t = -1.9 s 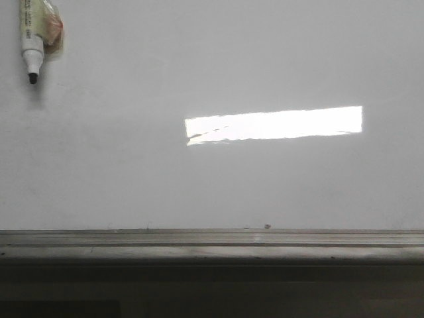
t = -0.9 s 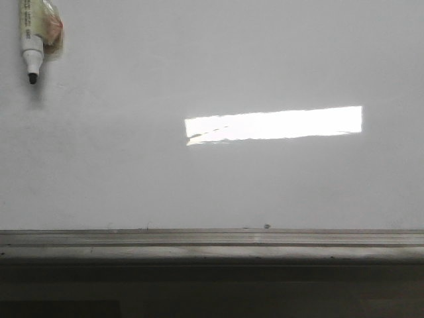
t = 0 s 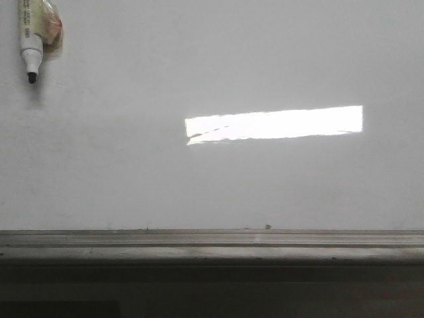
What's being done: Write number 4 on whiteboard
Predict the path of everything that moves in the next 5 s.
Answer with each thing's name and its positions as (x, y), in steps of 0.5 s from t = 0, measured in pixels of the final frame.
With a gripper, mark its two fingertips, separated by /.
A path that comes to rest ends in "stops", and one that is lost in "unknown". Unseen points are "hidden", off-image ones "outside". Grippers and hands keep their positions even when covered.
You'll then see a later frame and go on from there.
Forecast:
white marker with taped red magnet: (38, 33) (38, 33) (38, 33) (38, 33) (42, 34) (24, 23) (29, 13) (121, 11) (163, 9) (158, 3) hidden
left gripper: outside outside outside (5, 0)/(9, 21) (47, 14)/(21, 24) (31, 9)/(6, 16) (36, 1)/(17, 0) outside outside outside outside

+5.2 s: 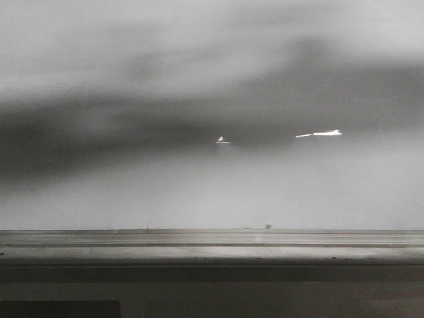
white marker with taped red magnet: hidden hidden hidden hidden hidden (230, 8) (226, 7) (223, 21) (248, 28) (292, 18) (270, 13)
right gripper: outside outside outside outside outside outside outside outside (255, 3)/(279, 11) (309, 0)/(333, 1) outside

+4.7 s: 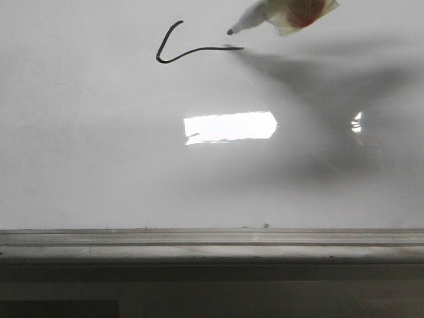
white marker with taped red magnet: (289, 13) (257, 13) (259, 30) hidden hidden hidden hidden (69, 3) (70, 17) (79, 32) (81, 28)
left gripper: outside outside outside outside outside outside outside outside (92, 6)/(55, 9) (96, 27)/(59, 36) (115, 12)/(54, 29)

